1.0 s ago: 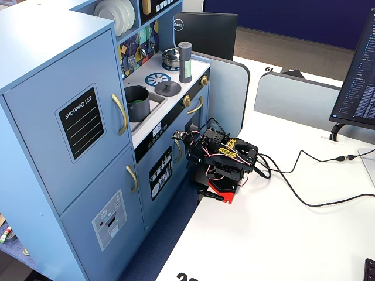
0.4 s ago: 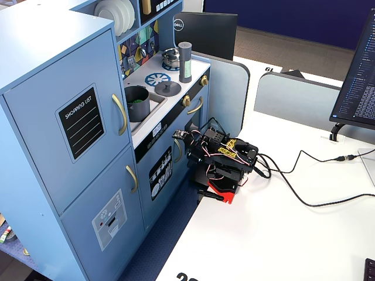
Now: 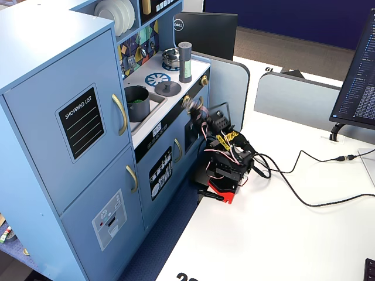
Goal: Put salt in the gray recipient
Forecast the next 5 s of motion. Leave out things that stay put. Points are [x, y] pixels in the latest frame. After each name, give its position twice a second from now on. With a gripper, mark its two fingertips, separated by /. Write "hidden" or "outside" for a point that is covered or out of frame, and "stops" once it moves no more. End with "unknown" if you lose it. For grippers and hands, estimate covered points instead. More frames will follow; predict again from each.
gray salt shaker with green label: [185, 62] [185, 62] [185, 62] [185, 62] [180, 59] [157, 63] [143, 67] [136, 69] [129, 72] [141, 64] [152, 57]
black robot gripper: [190, 131]/[193, 130] [183, 78]/[194, 79] [175, 67]/[190, 65] [170, 63]/[186, 59] [169, 56]/[183, 55] [155, 68]/[157, 57] [143, 74]/[141, 58] [134, 77]/[133, 58] [125, 80]/[125, 59] [138, 72]/[138, 54] [151, 64]/[152, 49]

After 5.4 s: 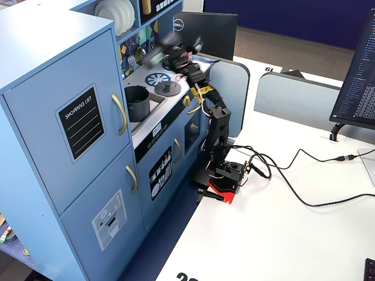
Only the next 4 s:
gray salt shaker with green label: [161, 51] [183, 50] [184, 57] [185, 62] stops
black robot gripper: [161, 57]/[162, 45] [175, 50]/[187, 47] [175, 56]/[187, 54] [176, 60]/[189, 58] [175, 66]/[191, 64] [177, 99]/[191, 100] [181, 129]/[190, 131] [183, 145]/[189, 146] [184, 161]/[188, 162]

